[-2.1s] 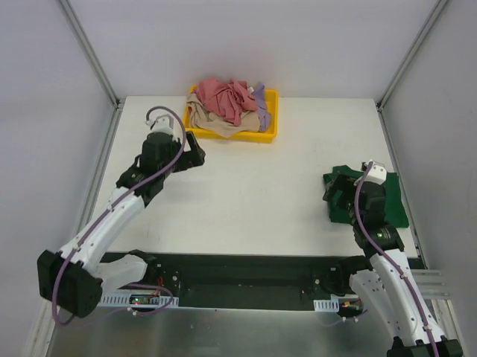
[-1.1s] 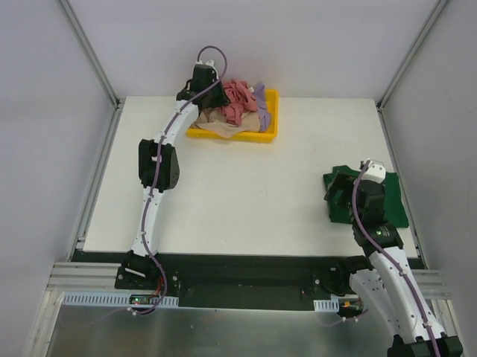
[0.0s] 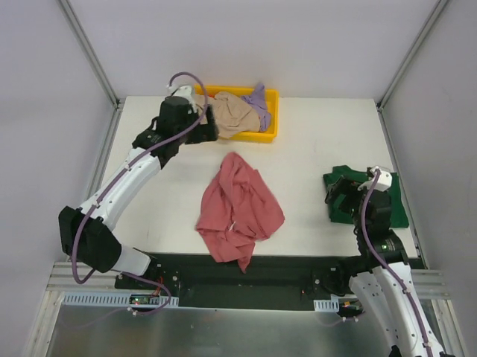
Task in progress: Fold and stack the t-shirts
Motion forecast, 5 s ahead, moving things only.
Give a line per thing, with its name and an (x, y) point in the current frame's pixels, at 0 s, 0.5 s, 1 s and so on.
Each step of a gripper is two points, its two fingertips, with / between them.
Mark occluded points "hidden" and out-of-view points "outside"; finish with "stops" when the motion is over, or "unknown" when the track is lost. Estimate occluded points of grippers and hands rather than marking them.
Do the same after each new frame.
pink t-shirt: (238, 209) (236, 214) (236, 214) (243, 211) (270, 198) (273, 196) (271, 194) (260, 174) (240, 140) (219, 154) (218, 165)
robot's left gripper: (191, 131)/(217, 129) (165, 195)/(189, 184) (168, 214)/(190, 201) (166, 215)/(189, 202) (190, 206)/(211, 196) (211, 196)/(230, 192) (223, 194)/(224, 194) (189, 134)/(190, 134) (109, 84)/(110, 84) (78, 87)/(79, 87) (59, 48)/(61, 48)
robot's right gripper: (329, 186)/(355, 193) (279, 205)/(301, 201) (209, 193)/(227, 184) (233, 185)/(233, 185) (291, 175)/(291, 175) (288, 172)/(288, 172) (295, 163)/(296, 164) (319, 139)/(319, 139) (349, 112)/(349, 112) (360, 127)/(360, 127) (349, 152)/(349, 152)

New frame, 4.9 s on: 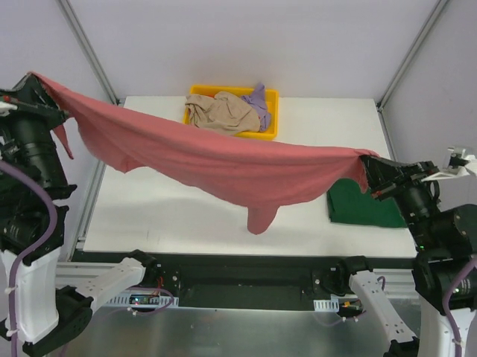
pink t-shirt: (212, 158) (232, 183) (239, 184) (238, 183) (238, 183) (238, 183) (240, 182) (248, 185) (240, 181) (250, 176) (247, 180)
robot's left gripper: (31, 71)/(33, 70) (171, 74)/(188, 74) (161, 116)/(190, 113) (161, 203)/(185, 191) (159, 219)/(180, 203) (158, 220)/(180, 204) (180, 215)/(202, 202) (212, 194)/(234, 186) (159, 180)/(178, 166) (151, 165)/(171, 152) (171, 187)/(194, 175)
robot's right gripper: (363, 151)/(363, 151) (328, 171)/(337, 176) (305, 174)/(330, 177) (218, 196)/(234, 185) (200, 199)/(207, 188) (209, 189)/(209, 189) (289, 156)/(289, 156) (340, 160)/(340, 160) (338, 133)/(338, 133) (345, 110)/(347, 110) (325, 147)/(347, 149)

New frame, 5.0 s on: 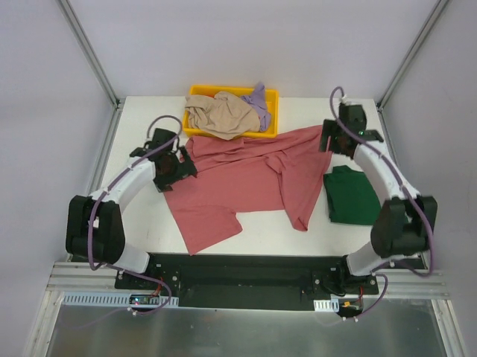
robot's left gripper: (172, 188)/(195, 176) (191, 202)/(214, 193) (184, 200)/(205, 188) (172, 197)/(193, 184) (167, 195)/(189, 181) (153, 251)/(171, 232) (157, 249)/(165, 239) (165, 237)/(166, 237) (148, 206)/(149, 206) (139, 206)/(139, 205) (142, 209)/(142, 208)
robot's right gripper: (324, 148)/(346, 151) (278, 215)/(296, 215) (288, 216)/(288, 216) (313, 203)/(321, 205) (299, 203)/(323, 205) (298, 202)/(321, 205) (298, 201)/(320, 205) (300, 205)/(322, 209) (303, 219)/(322, 226) (302, 226)/(316, 232) (296, 235)/(307, 239)

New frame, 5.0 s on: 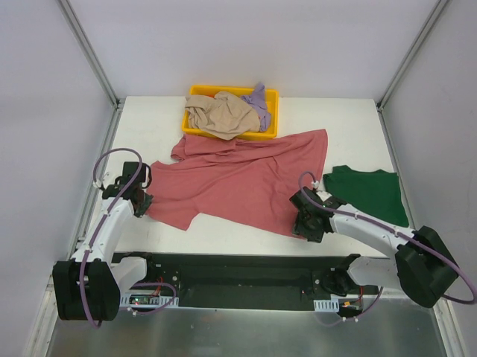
pink t-shirt: (243, 181) (241, 181) (224, 153) (232, 141) (224, 173) (229, 193) (242, 201) (242, 202) (242, 202) (242, 209) (242, 214)
robot's left gripper: (142, 209)/(142, 208) (143, 205)/(143, 204) (124, 133)/(124, 132) (62, 57)/(63, 56) outside (113, 47)/(114, 47) (181, 114)/(182, 113) (184, 115)/(185, 114) (178, 120)/(178, 120) (172, 141)/(172, 141) (162, 166)/(163, 165)
robot's right gripper: (296, 235)/(307, 239) (306, 225)/(306, 225) (331, 141)/(331, 141) (420, 103)/(420, 103) (458, 119)/(458, 119) (378, 127)/(378, 127) (333, 138)/(333, 138) (323, 133)/(323, 133) (323, 135)/(323, 135) (326, 146)/(326, 146) (328, 156)/(328, 156)

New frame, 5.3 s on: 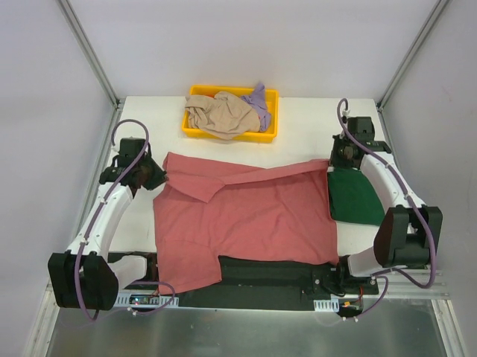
pink t-shirt: (241, 217) (241, 218) (241, 219) (240, 217) (231, 209) stops
robot's left gripper: (166, 178)/(166, 177) (166, 191)/(168, 190) (157, 188)/(177, 171) (181, 173)/(199, 158) (163, 166)/(179, 149) (171, 156)/(194, 145) (201, 189)/(207, 188) (197, 193)/(202, 193) (195, 193)/(198, 192) (197, 191)/(198, 191) (204, 195)/(205, 195)
robot's right gripper: (331, 164)/(331, 164) (334, 190)/(335, 191) (315, 179)/(338, 184) (284, 171)/(305, 175) (283, 161)/(304, 165) (293, 164)/(315, 167) (283, 199)/(304, 200) (283, 203)/(304, 206) stops

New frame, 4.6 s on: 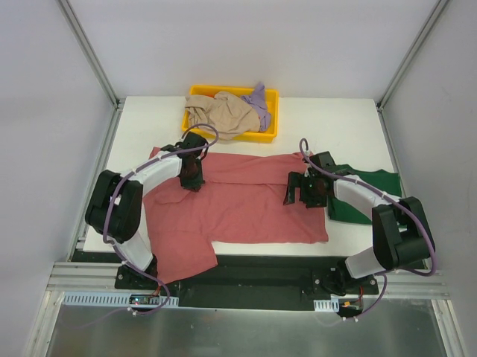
pink t-shirt: (228, 205) (229, 207) (230, 208) (230, 207) (226, 196) (229, 188) stops
robot's left gripper: (197, 189)/(198, 189) (207, 200)/(207, 199) (202, 205)/(223, 201) (176, 181)/(196, 167) (176, 166)/(192, 150) (176, 161)/(192, 146) (167, 202)/(188, 186) (172, 250)/(186, 240) (180, 246)/(182, 244) (180, 243)/(181, 243) (179, 239)/(180, 238)
robot's right gripper: (285, 203)/(306, 206) (286, 203)/(308, 206) (288, 206)/(310, 208) (290, 183)/(312, 187) (292, 166)/(313, 171) (294, 154)/(314, 160) (308, 162)/(331, 168) (306, 172)/(329, 177) (307, 174)/(330, 180) (294, 212)/(318, 213) (311, 222)/(326, 225)

